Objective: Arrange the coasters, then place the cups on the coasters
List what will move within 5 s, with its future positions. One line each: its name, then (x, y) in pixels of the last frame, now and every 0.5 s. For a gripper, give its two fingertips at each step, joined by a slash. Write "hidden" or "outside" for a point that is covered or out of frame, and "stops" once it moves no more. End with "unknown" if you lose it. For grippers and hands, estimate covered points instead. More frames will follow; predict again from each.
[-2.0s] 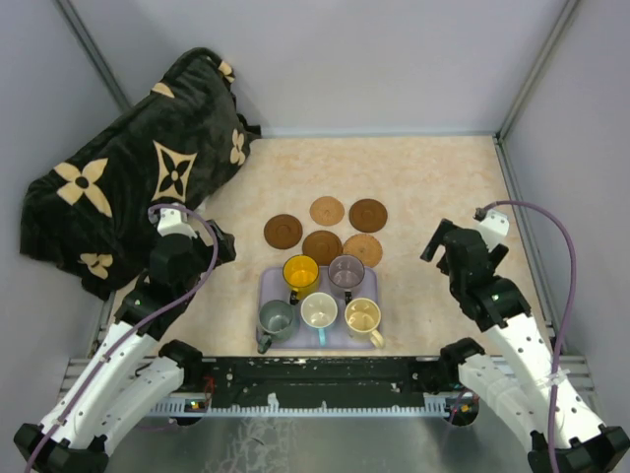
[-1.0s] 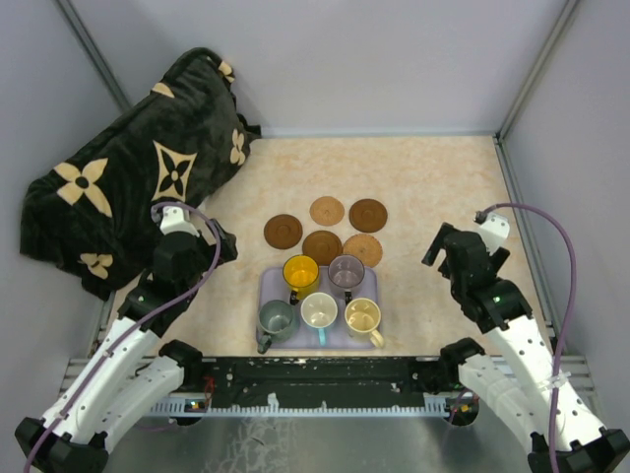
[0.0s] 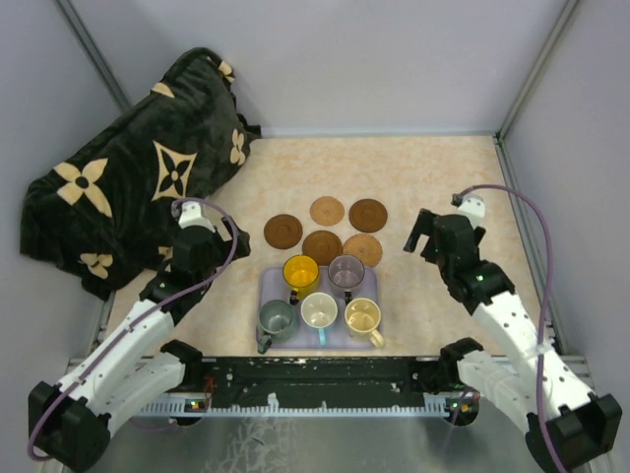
light tan woven coaster: (362, 250) (362, 250) (362, 250) (362, 250) (403, 252) (417, 250) (417, 250) (417, 250) (417, 246) stops
robot's left gripper: (216, 243)/(247, 234) (228, 248)/(257, 240) (230, 254)/(259, 245) (228, 254)/(258, 245) (227, 254)/(256, 245) (227, 253)/(256, 245) stops
robot's right gripper: (413, 235)/(448, 246) (393, 237)/(407, 239) (370, 238)/(371, 238) (362, 248)/(363, 248) (400, 249)/(401, 250) (429, 223)/(430, 224) (431, 215)/(432, 216) (423, 257)/(426, 258) (419, 258)/(427, 261) (419, 245)/(430, 248) (412, 245)/(432, 248)

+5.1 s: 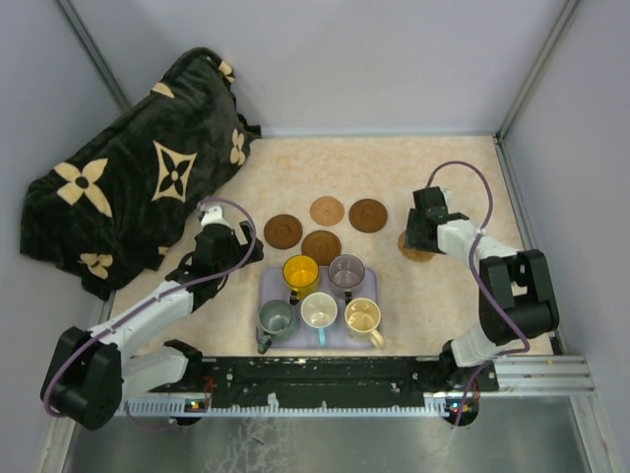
dark brown wooden coaster: (283, 232) (283, 232) (283, 232) (283, 232) (283, 232) (283, 232) (283, 232) (280, 230) (273, 226) (270, 226) (268, 225)
light tan woven coaster: (327, 211) (327, 211) (327, 211) (327, 211) (327, 211) (327, 211) (327, 211) (325, 207) (333, 203) (360, 207) (387, 210)
light tan woven coaster: (417, 244) (416, 237) (415, 223) (425, 217) (429, 215) (429, 215) (429, 215) (429, 215) (430, 215) (432, 217) (434, 219)
robot's left gripper: (232, 251)/(261, 243) (231, 252)/(260, 243) (229, 253)/(259, 245) (234, 243)/(264, 235) (243, 225)/(271, 220) (249, 231)/(271, 228) (254, 233)/(275, 230) (252, 228)/(271, 224) (236, 224)/(254, 217) (236, 222)/(255, 216) (241, 218)/(259, 211)
robot's right gripper: (412, 246)/(432, 249) (407, 240)/(424, 242) (409, 222)/(424, 225) (422, 214)/(437, 219) (402, 202)/(419, 205) (346, 205)/(359, 203) (330, 207)/(340, 205) (319, 213)/(329, 210) (322, 192)/(332, 190) (366, 182)/(375, 183) (389, 198)/(399, 200)

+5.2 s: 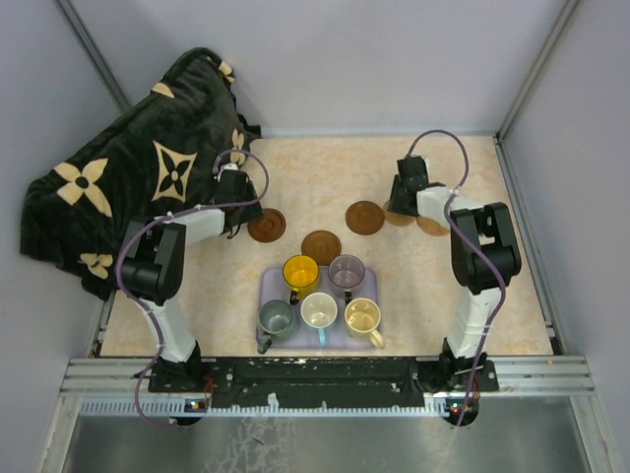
dark brown wooden coaster: (322, 247) (322, 247) (322, 247) (322, 247) (322, 247) (322, 247) (322, 247) (322, 247) (322, 247) (315, 242) (304, 228)
dark brown wooden coaster: (364, 218) (353, 219) (344, 219) stops
light tan woven coaster: (400, 212) (389, 221) (381, 219) (381, 215) (387, 217) (390, 218) (390, 218) hidden (390, 218) hidden (390, 218)
robot's left gripper: (242, 217)/(260, 211) (247, 217)/(265, 211) (249, 215)/(267, 209) (252, 206)/(271, 201) (251, 200)/(270, 195) (240, 209)/(261, 204) (242, 229)/(264, 224) (241, 236)/(262, 232) (240, 233)/(263, 229) (236, 229)/(258, 223) (228, 226)/(249, 218)
robot's right gripper: (393, 211)/(403, 213) (376, 221)/(387, 222) (373, 219)/(384, 220) (374, 213)/(386, 214) (384, 208)/(402, 210) (400, 215)/(420, 217) (368, 218)/(383, 217) (328, 231)/(336, 229) (322, 242)/(328, 240) (306, 234)/(312, 232) (290, 215)/(295, 213)

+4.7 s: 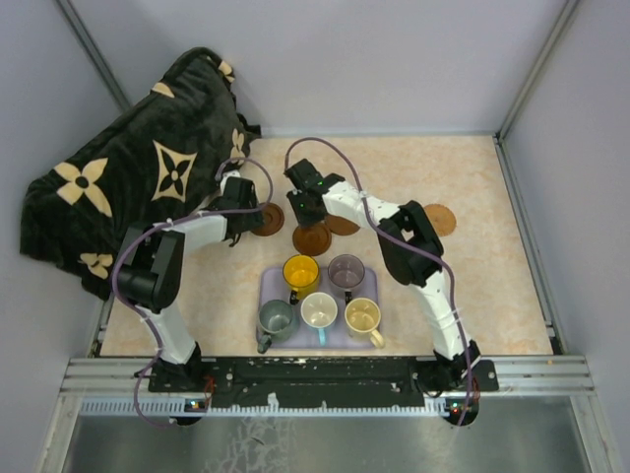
dark brown wooden coaster: (265, 219) (258, 218) (258, 218) (251, 219) stops
dark brown wooden coaster: (312, 238) (299, 221) (295, 215) stops
robot's left gripper: (235, 227)/(256, 221) (228, 226)/(248, 218) (228, 226)/(248, 218) (223, 228)/(243, 220) (218, 229)/(239, 220) (220, 218)/(241, 208) (227, 216)/(249, 208) (244, 228)/(267, 224) (244, 232)/(267, 227) (242, 234)/(265, 229) (240, 236)/(264, 231)
robot's right gripper: (301, 229)/(307, 227) (287, 212)/(292, 210) (278, 208)/(285, 205) (278, 206)/(286, 203) (278, 206)/(288, 202) (289, 209)/(300, 205) (341, 207)/(353, 205) (354, 230)/(366, 228) (344, 243)/(356, 240) (341, 240)/(352, 237) (339, 235)/(350, 233)

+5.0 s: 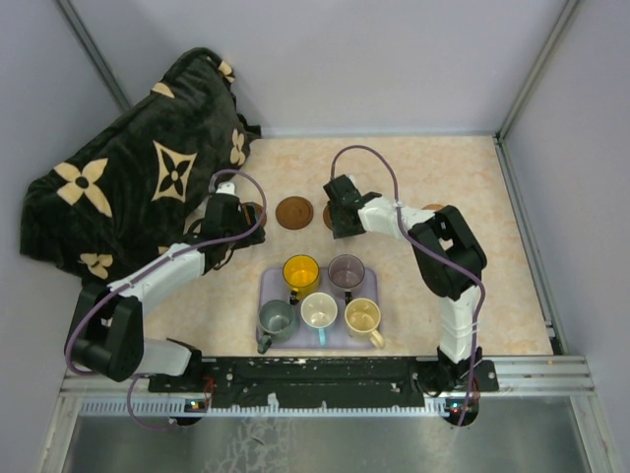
robot's right gripper: (339, 235)/(350, 233) (347, 238)/(358, 237) (384, 248)/(395, 248) (399, 243)/(410, 244) (393, 234)/(404, 234) (391, 230)/(402, 230) (405, 243)/(415, 244) (437, 249)/(448, 253) (446, 250)/(456, 254) (443, 237)/(453, 241) (443, 232)/(453, 236)

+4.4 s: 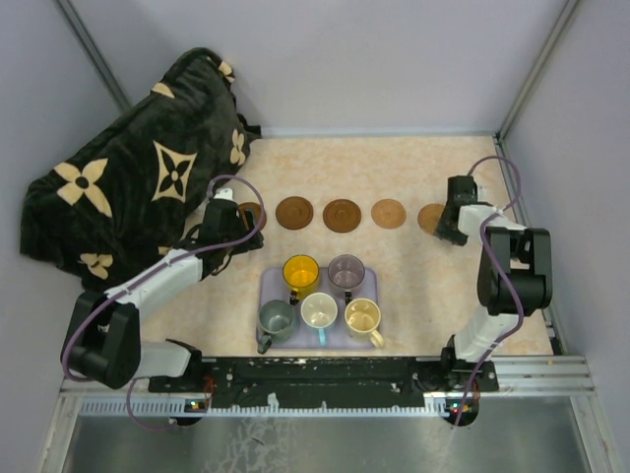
robot's left gripper: (238, 242)/(262, 237) (238, 243)/(262, 238) (238, 243)/(261, 238) (228, 230)/(253, 224) (191, 225)/(220, 216) (179, 236)/(214, 223) (185, 246)/(219, 235) (220, 262)/(252, 258) (233, 269)/(264, 266) (228, 268)/(259, 264) (224, 275)/(255, 270)
robot's right gripper: (443, 238)/(453, 242) (443, 232)/(453, 236) (443, 233)/(453, 237) (439, 247)/(452, 252) (460, 217)/(483, 226) (464, 210)/(500, 228) (464, 218)/(500, 237) (423, 236)/(454, 245) (387, 283)/(416, 283) (363, 348)/(390, 334) (364, 343)/(391, 333)

